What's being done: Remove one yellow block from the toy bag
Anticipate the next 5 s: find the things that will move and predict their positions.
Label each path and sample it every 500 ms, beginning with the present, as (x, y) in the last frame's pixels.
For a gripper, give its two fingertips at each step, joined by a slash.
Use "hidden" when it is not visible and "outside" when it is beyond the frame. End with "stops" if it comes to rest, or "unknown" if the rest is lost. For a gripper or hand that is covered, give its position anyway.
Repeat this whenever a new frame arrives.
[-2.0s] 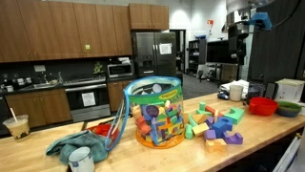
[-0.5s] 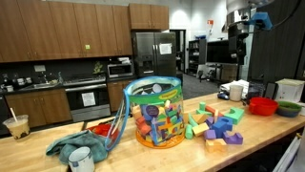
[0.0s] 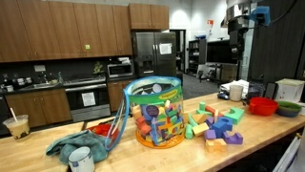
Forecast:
gripper: (239, 61)/(234, 60) (229, 53)/(228, 50) (201, 59)/(201, 56) (187, 65)/(187, 64) (187, 65)/(187, 64) (183, 64)/(183, 63) (167, 70)/(171, 70) (159, 77)/(167, 78) (158, 79)/(167, 80) (159, 81)/(169, 82) (156, 81)/(169, 82)

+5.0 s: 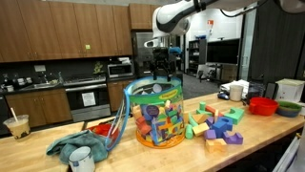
gripper: (156, 81)/(169, 82) (149, 85)/(163, 87) (146, 91)/(159, 94) (146, 94)/(160, 96) (152, 106)/(165, 108) (154, 108)/(167, 110) (159, 109)/(173, 108) (155, 108)/(169, 108) (153, 106)/(167, 108) (155, 106)/(168, 107) (156, 107)/(170, 108)

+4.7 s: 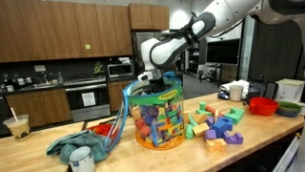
yellow cylinder block: hidden hidden hidden hidden hidden hidden hidden hidden (163, 84) (165, 80) (166, 74)
clear toy bag of blocks: (152, 113) (152, 113) (152, 113) (153, 113) (153, 113) (154, 113) (156, 111) (159, 109) stops
gripper: (156, 106)/(170, 107) (156, 108)/(169, 109) (155, 108)/(168, 109) (156, 112)/(170, 113) (160, 121)/(174, 121) (162, 120)/(171, 121) (166, 118)/(173, 117) (168, 104)/(174, 103) (164, 92)/(170, 92) (164, 84)/(169, 83) (167, 78)/(172, 77)

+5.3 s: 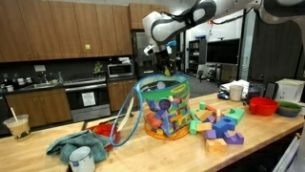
yellow cylinder block: (167, 72) (168, 63) (177, 58) (192, 64) (201, 73) (210, 85) (221, 104) (227, 107) (223, 97) (228, 109) (254, 122)
gripper: (167, 75)/(172, 75) (167, 65)/(172, 65) (178, 62)/(182, 62) (191, 70)/(194, 70) (197, 79)/(199, 81) (206, 89)/(208, 93) (215, 108)/(218, 113) (220, 113)/(224, 118) (217, 102)/(221, 107) (214, 100)/(219, 105) (207, 93)/(215, 102)

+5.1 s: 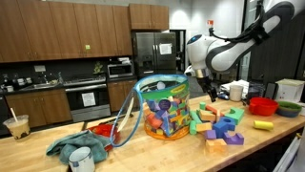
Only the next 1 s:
gripper: (205, 92)/(213, 101) (199, 89)/(207, 96) (196, 89)/(204, 95)

